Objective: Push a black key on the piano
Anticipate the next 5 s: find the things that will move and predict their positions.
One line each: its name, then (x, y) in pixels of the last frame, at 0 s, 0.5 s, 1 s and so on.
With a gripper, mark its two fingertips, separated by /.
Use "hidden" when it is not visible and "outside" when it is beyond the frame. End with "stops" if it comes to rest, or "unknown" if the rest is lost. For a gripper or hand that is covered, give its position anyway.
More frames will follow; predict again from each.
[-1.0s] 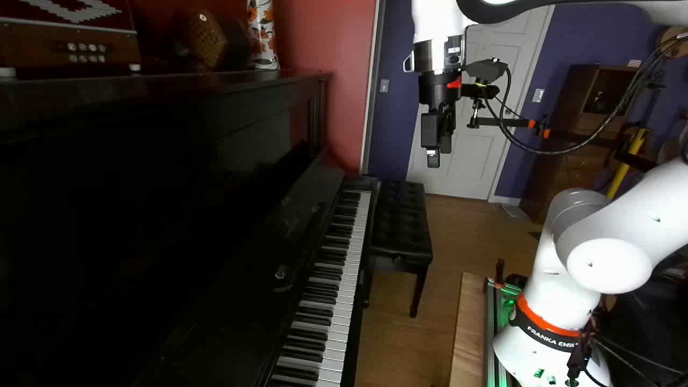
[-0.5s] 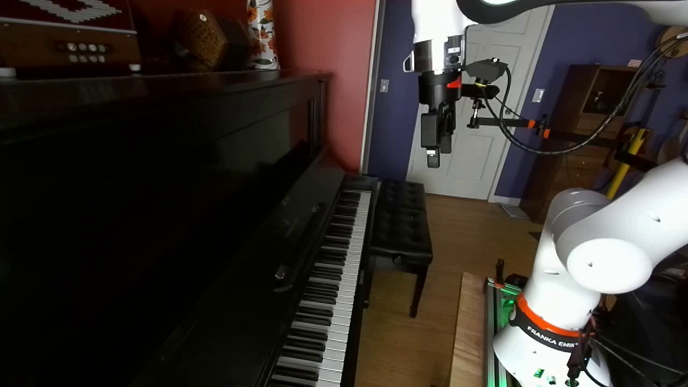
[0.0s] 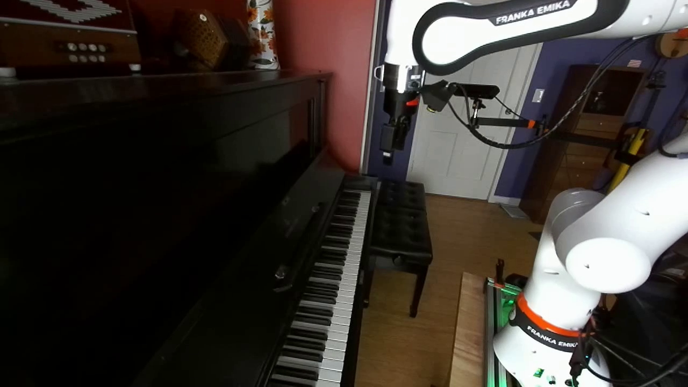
gripper: (402, 150)/(390, 164) (378, 170)/(367, 182) (367, 188)/(357, 199) (359, 221)/(353, 232) (356, 237)/(351, 245) (344, 247)/(343, 248) (340, 249)/(340, 249) (336, 253)/(335, 253) (335, 256)/(335, 256) (334, 255)/(334, 255) (330, 246)/(328, 249)

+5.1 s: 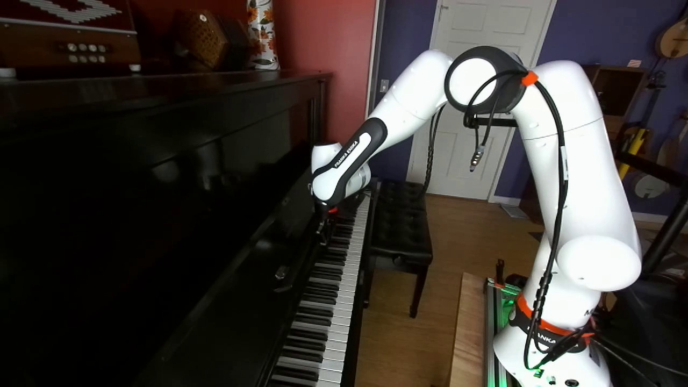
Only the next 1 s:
gripper: (331, 244)/(327, 248) (337, 226)/(329, 237) (351, 202)/(342, 214)

